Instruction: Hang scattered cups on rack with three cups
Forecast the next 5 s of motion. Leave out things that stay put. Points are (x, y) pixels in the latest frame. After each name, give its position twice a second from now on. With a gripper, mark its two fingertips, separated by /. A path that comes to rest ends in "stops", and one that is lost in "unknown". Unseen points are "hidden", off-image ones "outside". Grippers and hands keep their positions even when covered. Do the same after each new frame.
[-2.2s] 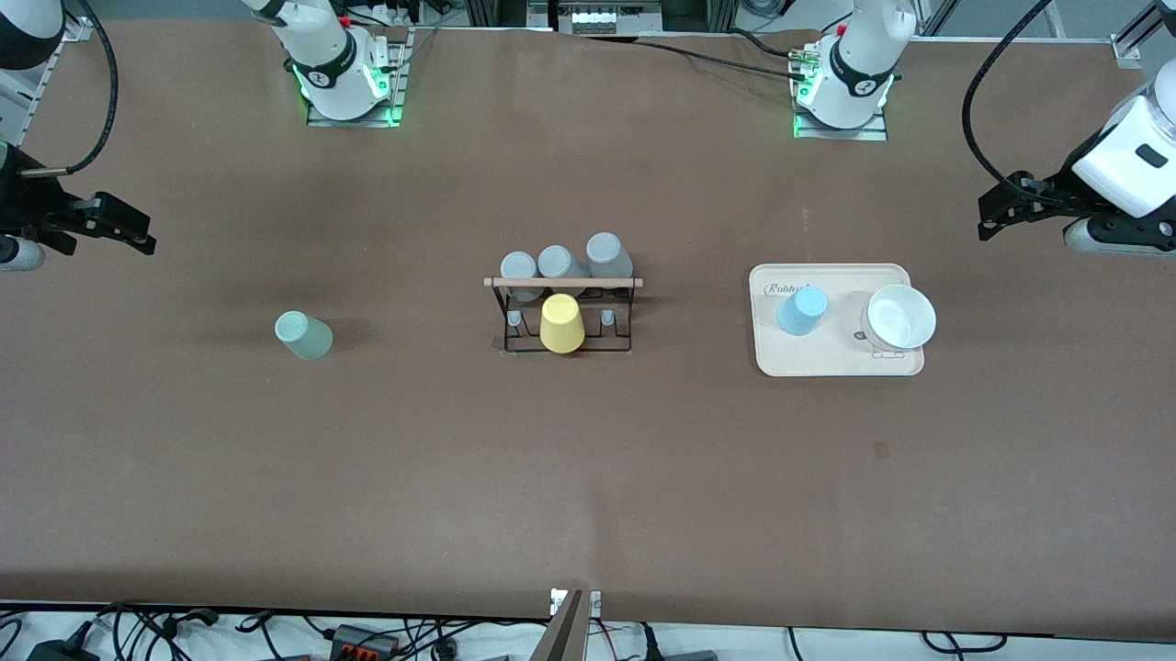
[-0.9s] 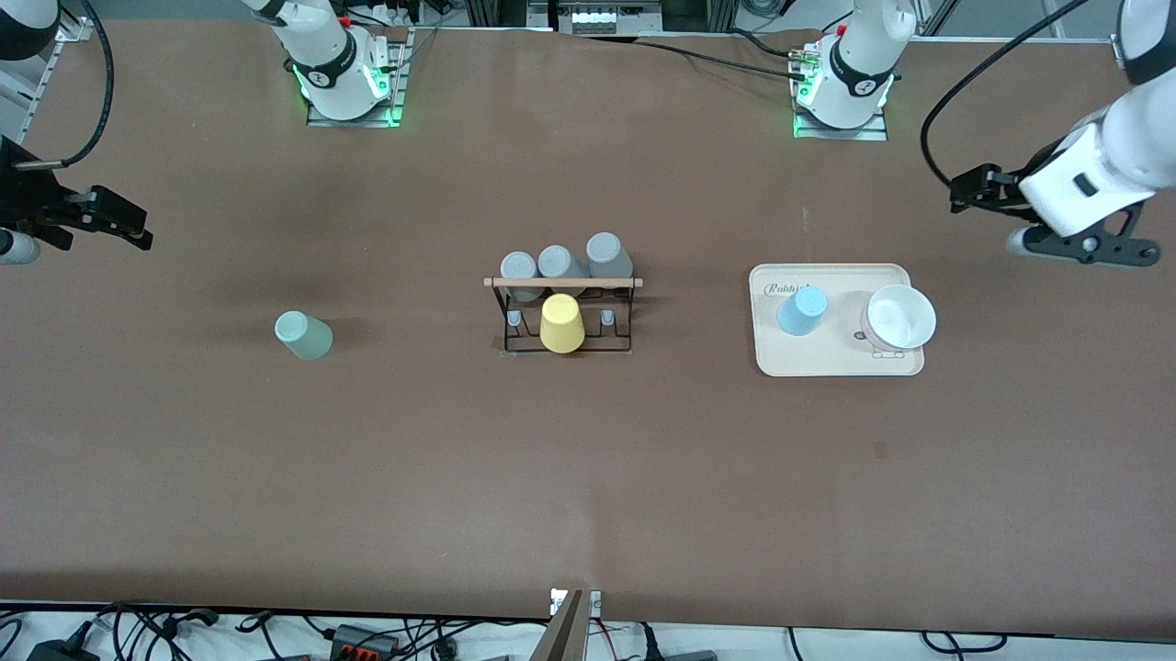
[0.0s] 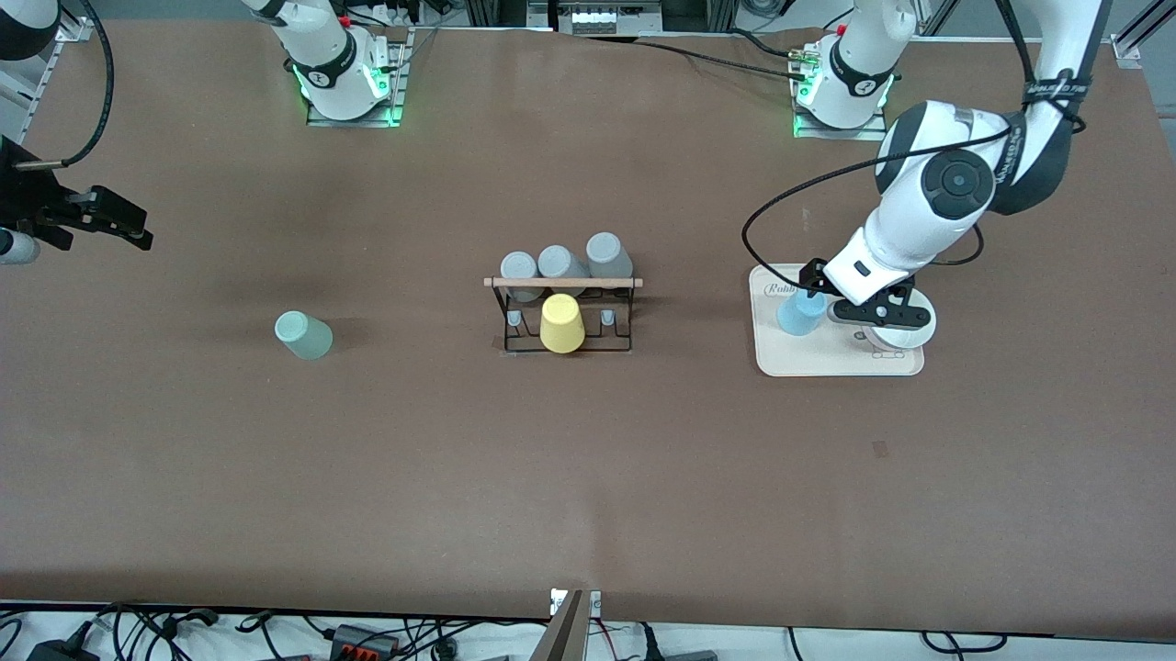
blue cup: (803, 310) (799, 312) (797, 312) (796, 317) (789, 329) (742, 333) (648, 330) (614, 322) (608, 320) stops
robot's left gripper: (811, 292)/(867, 297) (793, 301)/(844, 305) (783, 302)/(831, 307) (787, 305)/(820, 309) (794, 318)/(830, 322) (749, 313)/(791, 321) (629, 311)/(670, 315) (593, 305)/(633, 307) stops
robot's right gripper: (72, 243)/(146, 244) (72, 243)/(146, 244) (73, 243)/(146, 244) (76, 244)/(149, 244) (78, 245)/(152, 245) (78, 246)/(152, 246) (80, 247)/(153, 246) (86, 252)/(158, 251) (120, 277)/(189, 275) (151, 289)/(217, 286) (159, 295)/(223, 290)

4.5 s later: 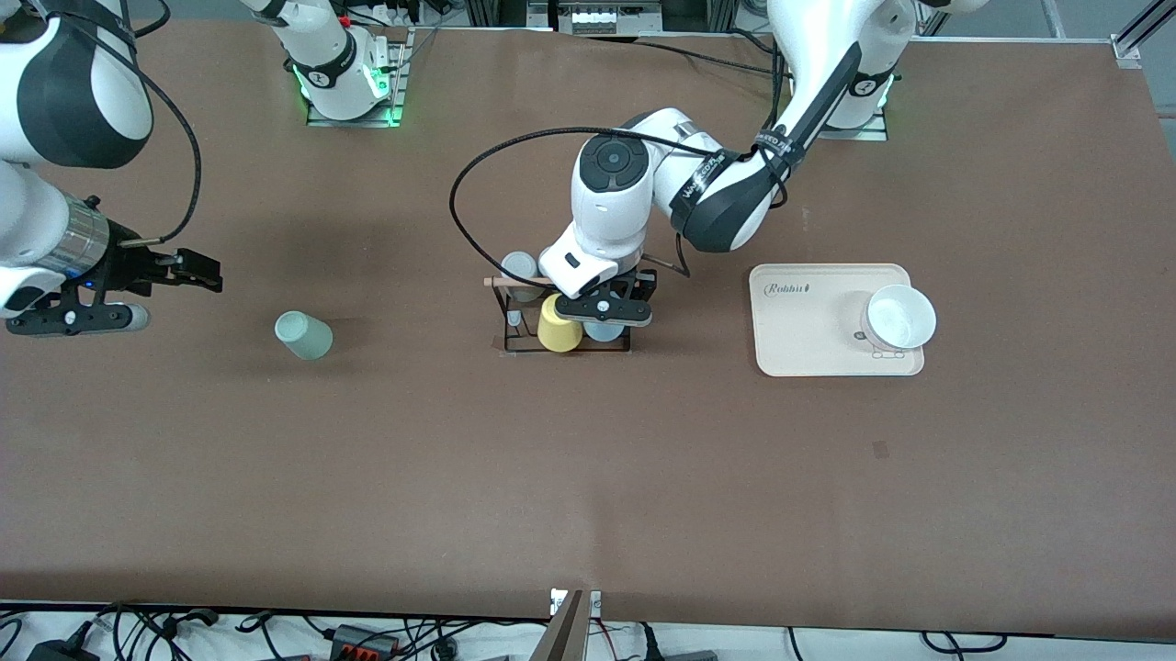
robot's left gripper: (585, 301)/(622, 304) (587, 304)/(624, 307) (589, 306)/(625, 308) (589, 307)/(625, 310) (580, 306)/(634, 311) (618, 299)/(678, 304) (797, 296)/(868, 301) (934, 271)/(1009, 280) (984, 245)/(1060, 249) (980, 227)/(1057, 230) (975, 224)/(1051, 228)
robot's right gripper: (151, 289)/(216, 286) (159, 295)/(223, 290) (162, 294)/(226, 290) (163, 294)/(227, 290) (179, 293)/(242, 290) (221, 311)/(278, 310) (251, 323)/(303, 328) (257, 326)/(306, 333) (264, 327)/(312, 334) stops

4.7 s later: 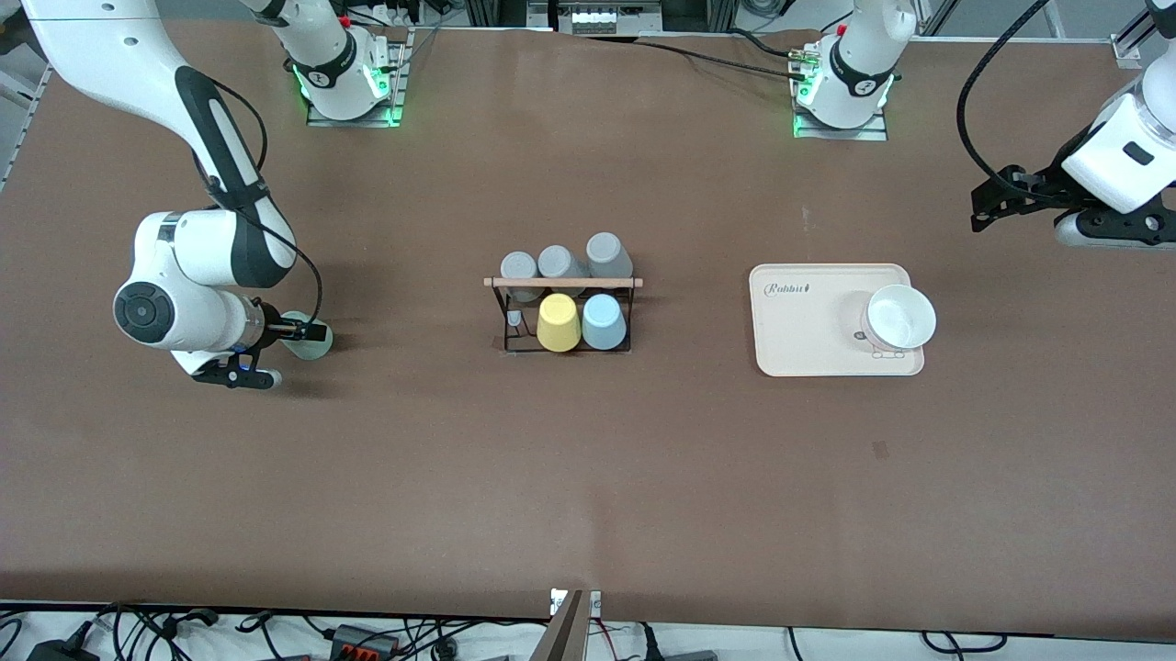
mint green cup: (303, 334) (302, 338) (301, 342) (334, 352) (403, 344) (467, 322) (501, 323) (511, 323) stops
robot's left gripper: (976, 226)/(1053, 229) (970, 223)/(1047, 227) (970, 223)/(1047, 227) (970, 223)/(1047, 227) (970, 223)/(1047, 227) (967, 219)/(1043, 224) (964, 218)/(1041, 223) (968, 218)/(1044, 223) (969, 219)/(1045, 223) (962, 227)/(1036, 231) (957, 247)/(1032, 253)
robot's right gripper: (269, 327)/(317, 333) (278, 325)/(319, 331) (280, 330)/(314, 334) (297, 344)/(337, 344) (377, 328)/(418, 327) (439, 304)/(479, 304) (472, 303)/(512, 307) (486, 302)/(524, 306) (489, 306)/(526, 310) (492, 311)/(528, 315) (482, 315)/(535, 321)

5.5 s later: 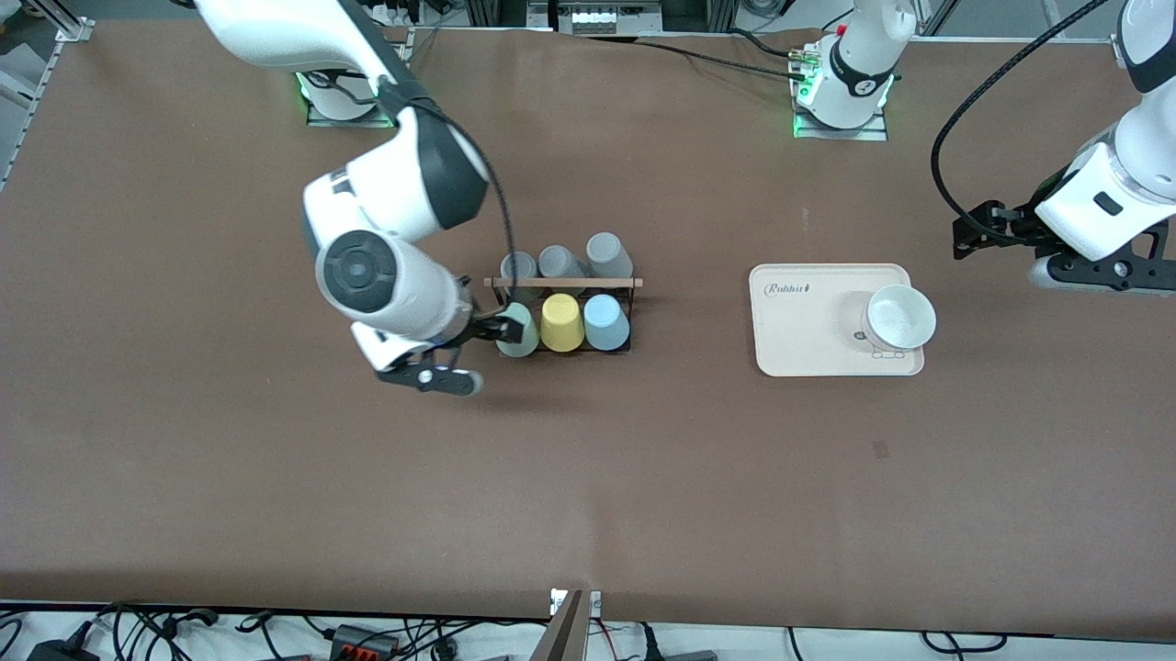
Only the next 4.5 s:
robot's left gripper: (958, 253)/(1033, 258) (961, 253)/(1037, 258) (960, 251)/(1036, 257) (945, 248)/(1022, 256) (947, 250)/(1024, 258) (951, 244)/(1028, 252) (947, 231)/(1026, 240) stops
robot's right gripper: (445, 328)/(502, 338) (297, 351)/(359, 362) (180, 348)/(250, 357) (52, 321)/(126, 326) (65, 273)/(140, 276) (91, 258)/(163, 259) (87, 250)/(159, 252) (76, 249)/(149, 251) (79, 245)/(151, 247) (77, 238)/(149, 241)

